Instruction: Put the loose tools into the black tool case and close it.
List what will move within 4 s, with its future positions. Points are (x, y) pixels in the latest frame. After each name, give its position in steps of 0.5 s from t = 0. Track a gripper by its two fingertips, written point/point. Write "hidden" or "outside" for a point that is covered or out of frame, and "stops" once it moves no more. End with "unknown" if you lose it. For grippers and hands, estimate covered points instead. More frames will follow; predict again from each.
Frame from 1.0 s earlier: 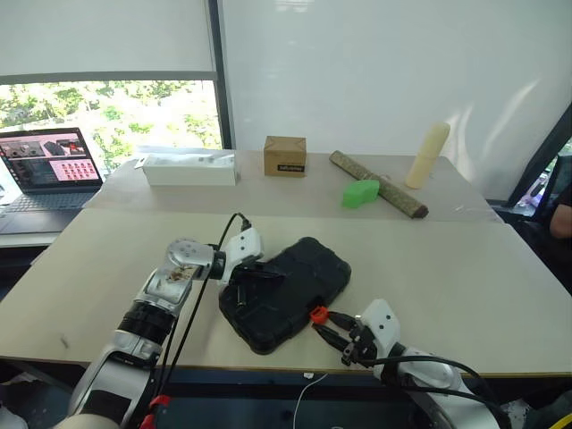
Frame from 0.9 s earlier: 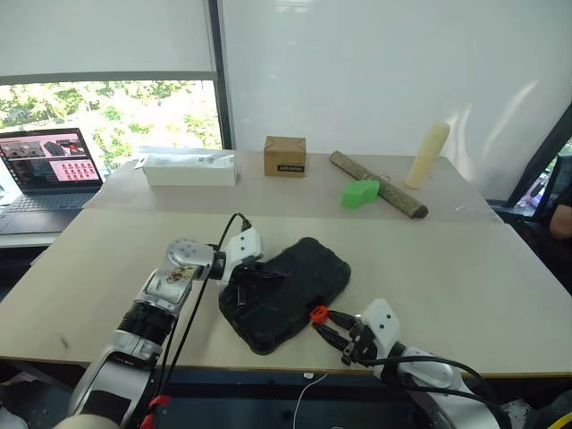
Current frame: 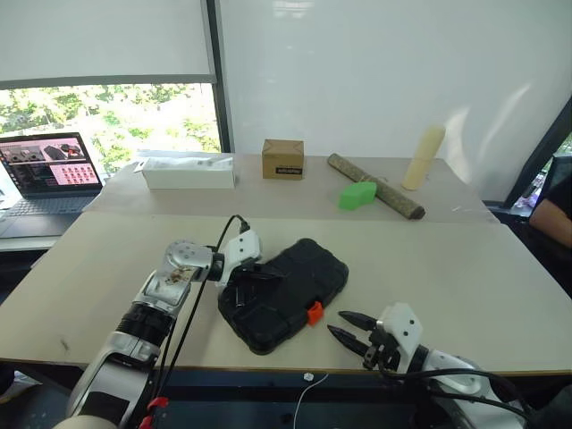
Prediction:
right gripper: (327, 325)/(338, 313) (318, 315)/(320, 313) (314, 314)/(316, 311) (299, 334)/(300, 332) (315, 333)/(316, 330) (311, 323)/(313, 320) stops

